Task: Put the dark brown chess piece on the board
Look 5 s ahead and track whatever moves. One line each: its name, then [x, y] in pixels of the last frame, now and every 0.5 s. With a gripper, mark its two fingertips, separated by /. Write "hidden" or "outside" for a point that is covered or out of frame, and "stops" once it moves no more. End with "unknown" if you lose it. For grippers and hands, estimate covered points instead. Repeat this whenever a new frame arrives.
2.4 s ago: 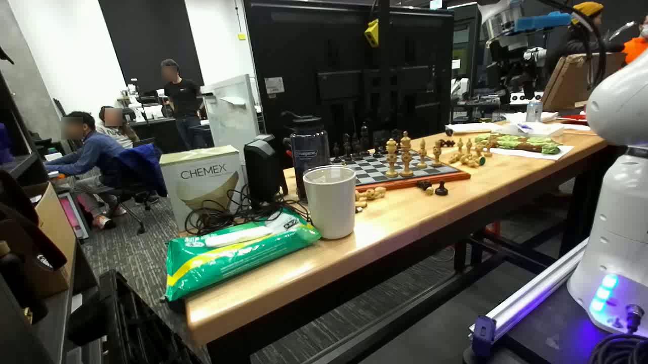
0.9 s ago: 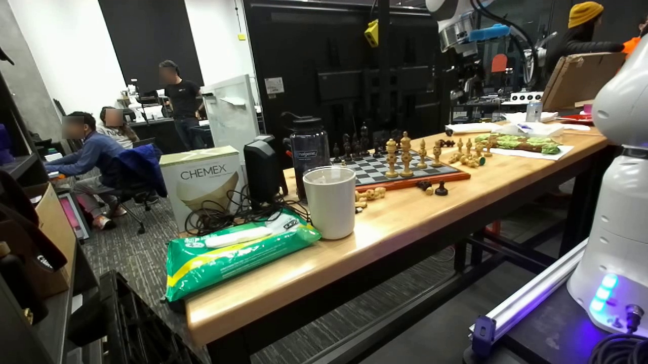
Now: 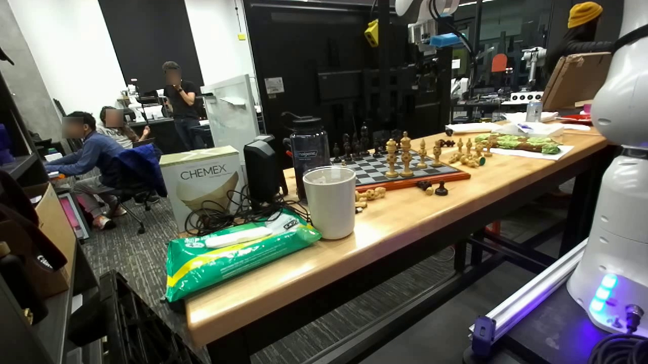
gripper: [432, 92]/[418, 97] [432, 92]/[418, 98] [416, 99]/[404, 104] [409, 111]/[398, 115] [408, 116]/[398, 120] [409, 122]/[398, 126] [409, 130]/[398, 133] [408, 133]/[398, 136] [407, 134]/[397, 137] [405, 138]/[399, 140] [403, 138]/[400, 138]

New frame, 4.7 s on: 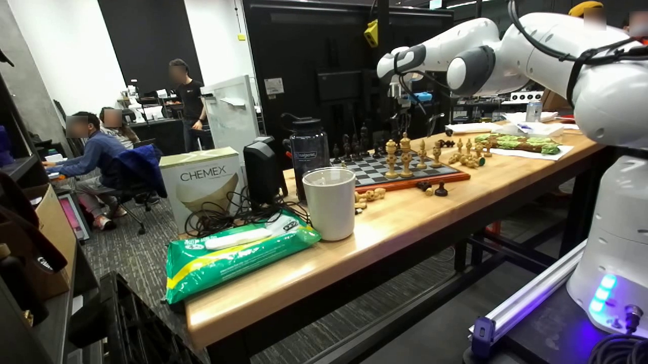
dark brown chess piece: [395, 136] [395, 136] [395, 136] [395, 136] [395, 136] [395, 136] [395, 136] [395, 136] [397, 131] [396, 120] [394, 117]
gripper: [403, 138]/[399, 140] [403, 137]/[402, 137] [406, 132]/[405, 132] [406, 130]/[400, 132] [402, 128]/[393, 131] [403, 131]/[394, 134] [402, 136]/[396, 138] [401, 139]/[398, 140] [403, 133]/[401, 134] [405, 121]/[402, 122] [404, 119]/[401, 119]

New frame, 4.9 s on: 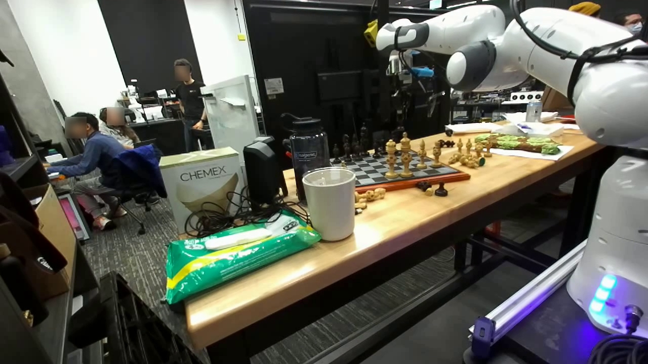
dark brown chess piece: [394, 116] [393, 119] [393, 120] [392, 119] [391, 118] [393, 117] [398, 117] [404, 120] [404, 123] [402, 128] [401, 131]
gripper: [404, 119]/[402, 119] [402, 121]/[400, 122] [401, 120]/[398, 121] [397, 117]/[394, 118] [396, 116]/[393, 117] [396, 117]/[393, 117] [401, 115]/[399, 116] [408, 117]/[404, 117] [411, 122]/[408, 121] [408, 129]/[404, 128] [408, 133]/[403, 132]

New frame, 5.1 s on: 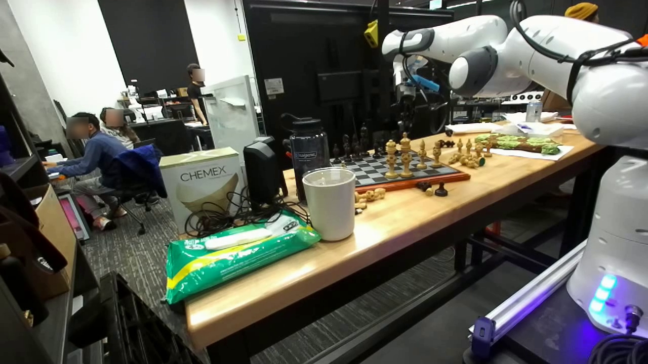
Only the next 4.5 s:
gripper: [408, 133]/[403, 132] [407, 135]/[403, 134] [407, 138]/[402, 137] [409, 138]/[404, 137] [409, 138]/[405, 137] [412, 138]/[402, 136] [414, 136]/[399, 134] [409, 130]/[395, 128] [406, 113]/[392, 115] [404, 97]/[389, 100]

